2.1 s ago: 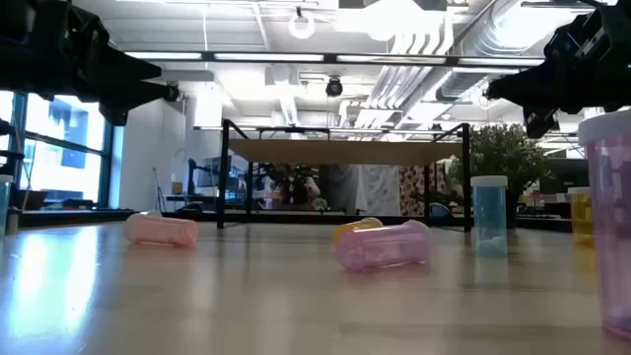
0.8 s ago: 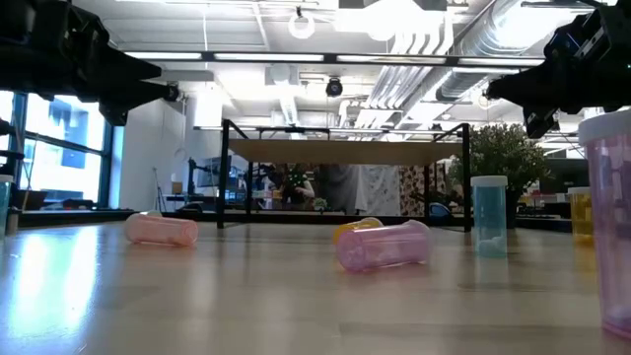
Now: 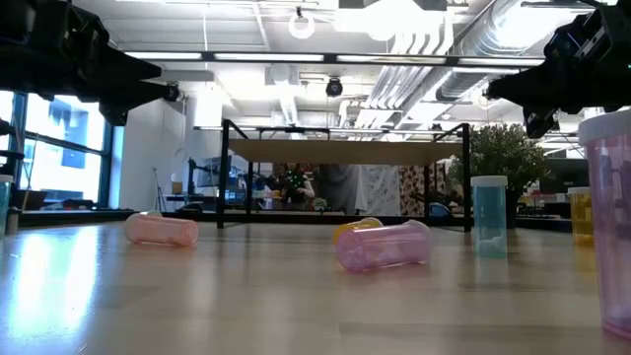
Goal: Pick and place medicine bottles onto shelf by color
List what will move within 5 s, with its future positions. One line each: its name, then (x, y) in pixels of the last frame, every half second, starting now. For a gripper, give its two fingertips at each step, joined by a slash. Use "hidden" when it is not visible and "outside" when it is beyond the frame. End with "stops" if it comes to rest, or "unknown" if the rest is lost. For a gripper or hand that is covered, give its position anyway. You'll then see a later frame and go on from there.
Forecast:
robot's left gripper: (171, 92)/(163, 75) (172, 91)/(168, 65) (172, 91)/(172, 63) (160, 24)/outside (120, 37)/(108, 1) (72, 92)/(50, 68) (41, 112)/(5, 93) (22, 142)/outside (18, 169)/outside (18, 185)/outside (15, 192)/outside

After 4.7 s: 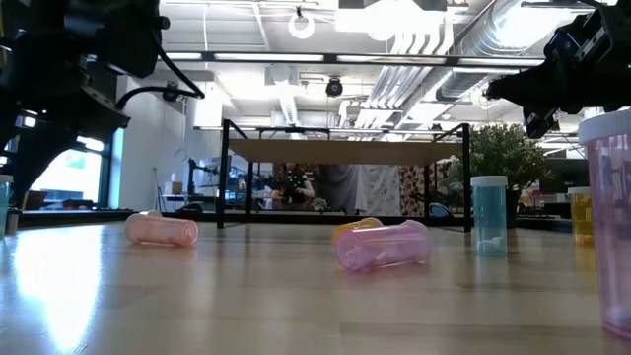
teal pill bottle with white cap: (2, 206) (4, 208) hidden hidden hidden hidden hidden hidden hidden (0, 150) (60, 125)
robot's left gripper: (14, 189)/outside (13, 192)/outside outside outside outside outside outside outside outside outside (68, 113)/(57, 102)

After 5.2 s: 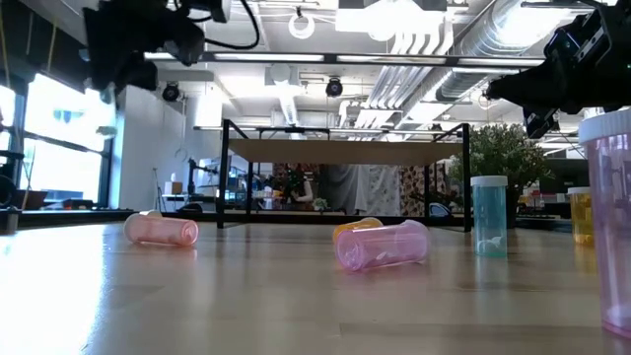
teal pill bottle with white cap: (101, 108) (170, 75) (207, 95) (246, 81) (251, 84) (255, 99) (258, 108) (258, 107) (253, 109) (249, 114) (247, 117)
robot's left gripper: (105, 98)/(100, 87) (170, 74)/(172, 64) (208, 95)/(208, 87) (247, 83)/(247, 77) (250, 85)/(252, 79) (255, 105)/(258, 100) (252, 107)/(257, 103) (252, 106)/(260, 101) (250, 105)/(258, 100) (243, 114)/(252, 108) (241, 116)/(249, 112)

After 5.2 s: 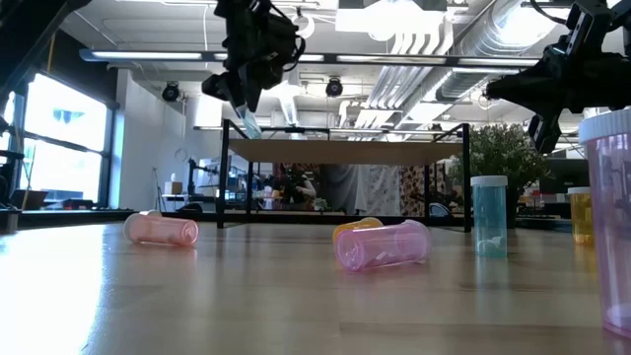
teal pill bottle with white cap: (246, 118) (247, 118) (249, 114) (253, 85) (258, 59) (255, 42) (259, 22) (262, 10) hidden hidden hidden
robot's left gripper: (240, 117)/(249, 112) (240, 118)/(248, 113) (243, 110)/(251, 105) (244, 78)/(251, 70) (246, 53)/(250, 41) (239, 32)/(238, 16) (250, 21)/(245, 5) (253, 12)/outside outside outside outside
robot's right gripper: (487, 91)/(487, 91) (487, 88)/(487, 88) (485, 87)/(485, 87) (491, 46)/(491, 46) outside outside outside outside outside/(311, 5) outside outside

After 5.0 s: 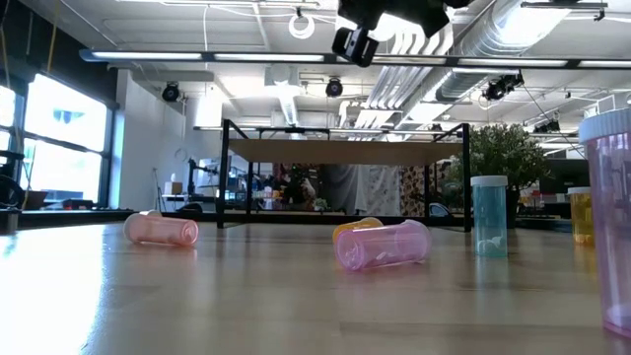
teal pill bottle with white cap: hidden hidden hidden hidden hidden (333, 20) (354, 32) (375, 52) (397, 75) (419, 97) (408, 95)
robot's left gripper: outside outside outside outside outside outside outside outside (258, 3)/outside (279, 33)/(285, 24) (268, 55)/(275, 47)
robot's right gripper: outside outside outside outside outside (323, 35)/(323, 48) (345, 40)/(348, 47) (379, 30)/(384, 34) (390, 71)/(396, 74) (416, 98)/(423, 100) (400, 94)/(407, 95)

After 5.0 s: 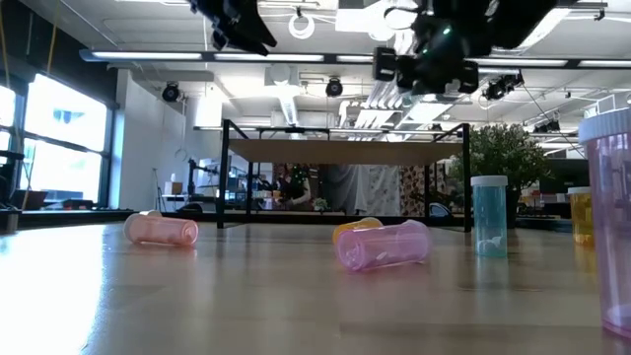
teal pill bottle with white cap: (408, 95) (388, 97) (371, 106) (337, 111) (321, 128) (316, 133) stops
robot's right gripper: (400, 94)/(407, 95) (365, 118)/(372, 119) (344, 134)/(351, 135) (319, 128)/(326, 130) (310, 133)/(315, 135) (308, 131)/(313, 133) (309, 141)/(314, 142) (308, 142)/(317, 145) (305, 139)/(320, 145) (304, 128)/(320, 135) (297, 117)/(313, 123)

